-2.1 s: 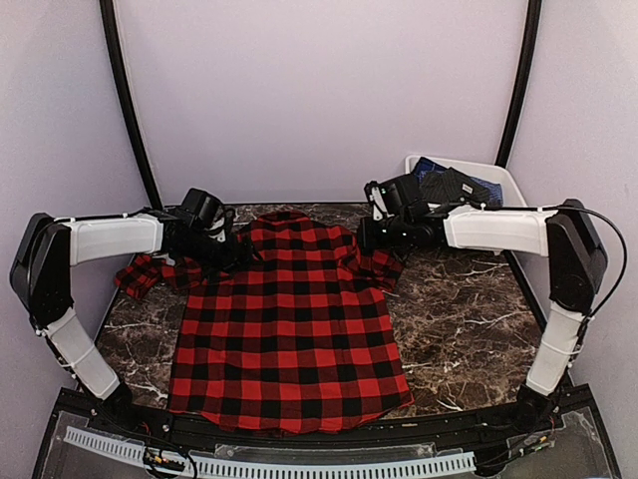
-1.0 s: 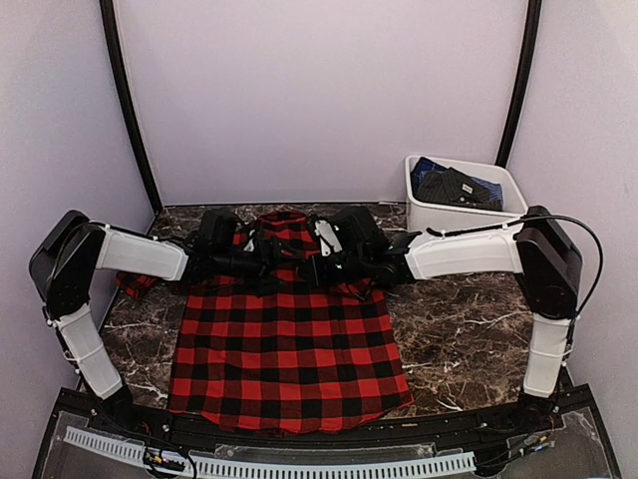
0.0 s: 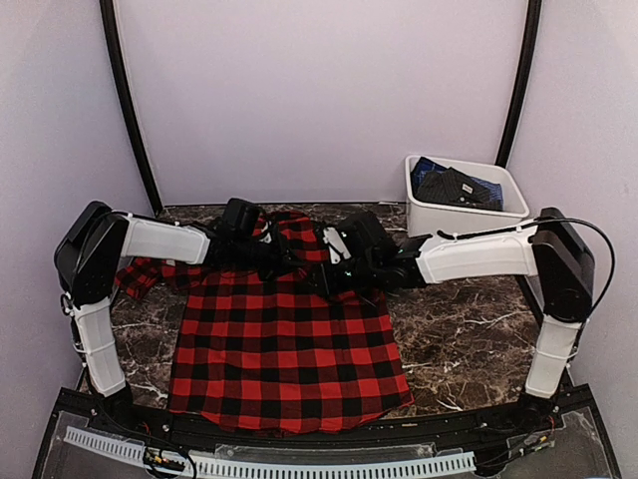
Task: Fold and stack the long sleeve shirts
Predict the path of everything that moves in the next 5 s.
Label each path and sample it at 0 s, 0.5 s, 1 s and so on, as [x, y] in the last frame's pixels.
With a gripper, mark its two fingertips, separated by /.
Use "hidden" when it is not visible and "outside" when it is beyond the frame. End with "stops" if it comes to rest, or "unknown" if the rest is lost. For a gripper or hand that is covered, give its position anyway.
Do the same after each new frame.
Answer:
robot's left gripper: [304, 265]/[305, 265] [297, 235]/[298, 235] [295, 260]/[296, 260] [301, 251]/[301, 251] [302, 251]/[302, 250] [297, 261]/[302, 248] [277, 227]/[290, 220] [298, 234]/[310, 244] [312, 247]/[320, 256] [316, 256]/[319, 259] [313, 238]/[314, 238]
robot's right gripper: [305, 283]/[319, 280] [376, 323]/[394, 322] [343, 295]/[370, 288] [312, 288]/[339, 267] [309, 277]/[331, 259] [316, 265]/[317, 264] [324, 261]/[324, 261] [320, 262]/[320, 262] [322, 257]/[322, 257] [323, 254]/[323, 254] [331, 253]/[359, 236]

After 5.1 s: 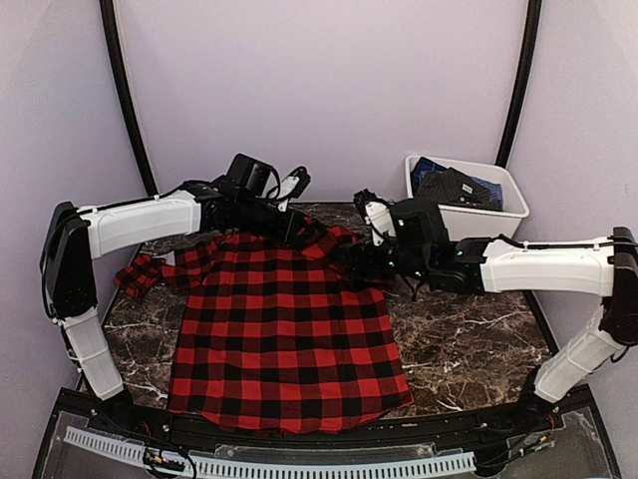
red and black plaid shirt: [278, 324] [279, 322] [279, 320] [278, 320] [278, 320] [275, 318] [265, 314] [256, 312] [250, 309] [250, 311] [249, 315]
robot's left gripper: [311, 233]/[312, 233] [279, 193]/[279, 193] [262, 180]/[263, 179] [262, 189]/[262, 189] [261, 192]/[262, 192] [243, 178]/[244, 177] [206, 175]/[207, 174] [187, 171]/[188, 171] [175, 153]/[176, 153] [179, 159]/[180, 158] [190, 179]/[191, 178]
robot's right gripper: [337, 251]/[371, 234] [371, 251]/[407, 242] [390, 316]/[417, 316] [404, 381]/[422, 384] [404, 397]/[411, 398] [397, 386]/[397, 386] [352, 383]/[352, 383] [331, 396]/[331, 395] [317, 391]/[317, 391] [307, 393]/[307, 393] [297, 398]/[309, 389]

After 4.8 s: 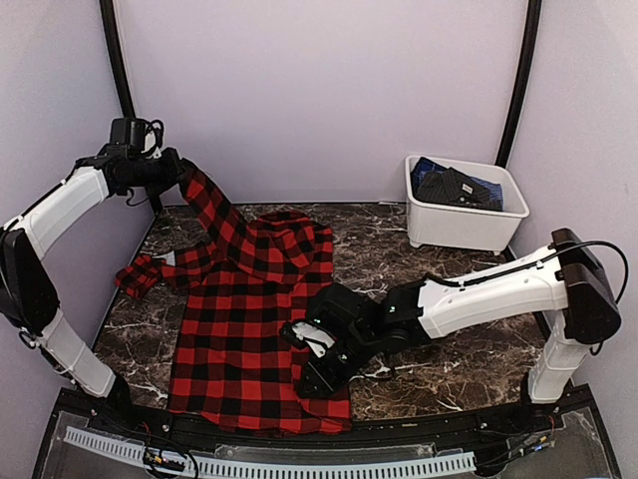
robot's left gripper: [186, 173]/[187, 173] [205, 187]/[206, 186] [268, 249]/[269, 249] [291, 303]/[291, 303] [299, 325]/[299, 325] [312, 346]/[313, 346] [324, 359]/[325, 360] [321, 366]/[328, 368] [302, 315]/[321, 318] [307, 260]/[317, 259] [287, 257]/[298, 253]
robot's right gripper: [299, 396]/[307, 390] [307, 361]/[322, 352] [359, 253]/[378, 254] [363, 238]/[383, 240] [357, 235]/[377, 237] [356, 236]/[376, 238] [357, 238]/[376, 241] [360, 247]/[378, 250] [360, 255]/[378, 258] [355, 262]/[372, 265] [353, 269]/[369, 272]

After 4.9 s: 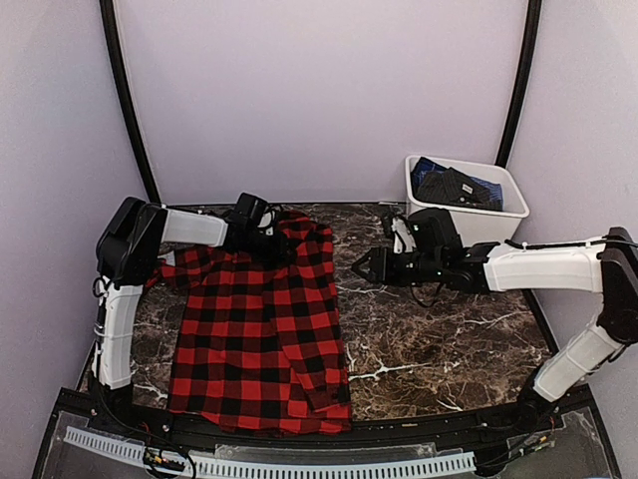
robot's left gripper: [286, 258]/[296, 255] [279, 245]/[292, 241] [256, 276]/[268, 271] [256, 297]/[267, 290] [261, 294]/[269, 288] [265, 291]/[265, 290] [260, 292]/[260, 292] [256, 296]/[259, 294] [245, 274]/[252, 269] [292, 257]/[296, 254] [296, 263]/[300, 260]
robot's right gripper: [353, 267]/[369, 270] [332, 252]/[348, 254] [303, 233]/[317, 236] [305, 234]/[318, 237] [305, 232]/[316, 235] [307, 234]/[312, 236] [311, 232]/[311, 232] [310, 226]/[315, 228] [318, 225]/[326, 228] [323, 241]/[328, 243] [327, 274]/[338, 277]

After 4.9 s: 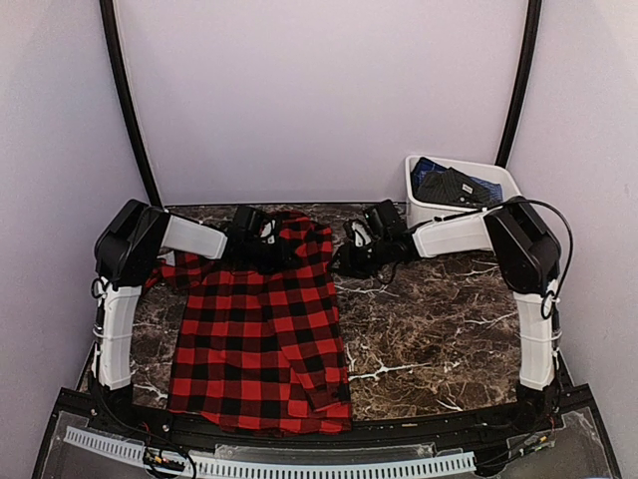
red and black plaid shirt: [252, 324] [254, 323] [257, 321] [259, 319] [278, 313] [298, 307] [307, 304] stops
robot's left gripper: [296, 264]/[300, 262] [298, 251]/[305, 248] [271, 237]/[279, 233] [253, 242]/[261, 238] [251, 246]/[260, 243] [225, 251]/[235, 246] [184, 255]/[193, 248] [172, 264]/[183, 255] [180, 266]/[187, 262] [180, 261]/[180, 261] [185, 238]/[185, 238]
robot's right gripper: [327, 269]/[337, 273] [327, 284]/[339, 286] [326, 279]/[332, 280] [335, 274]/[335, 274] [371, 262]/[371, 262] [381, 260]/[387, 261] [371, 247]/[388, 249] [364, 230]/[381, 231] [368, 236]/[385, 237] stops

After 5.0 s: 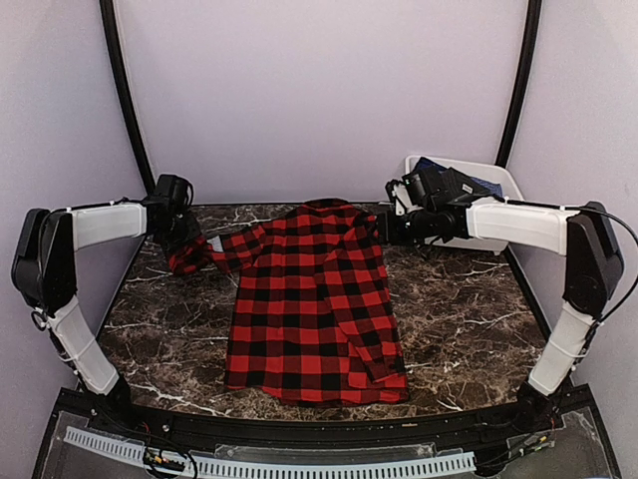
red and black plaid shirt: [308, 304] [311, 305] [312, 306] [313, 306] [313, 306] [313, 306] [312, 305] [313, 304] [312, 303] [311, 301] [324, 295]
robot's left gripper: [189, 237]/[189, 237] [253, 238]/[254, 238] [276, 248]/[276, 248] [284, 257]/[284, 257] [287, 262]/[287, 262] [266, 265]/[276, 262] [220, 336]/[230, 332] [219, 382]/[228, 379] [224, 384]/[228, 382] [218, 379]/[218, 378] [255, 358]/[256, 358]
robot's right gripper: [369, 235]/[386, 236] [337, 238]/[352, 243] [294, 242]/[310, 251] [286, 242]/[304, 255] [297, 254]/[297, 255] [297, 240]/[297, 240] [297, 223]/[297, 223] [297, 211]/[297, 211] [297, 209]/[297, 209] [305, 177]/[305, 177] [349, 148]/[349, 148]

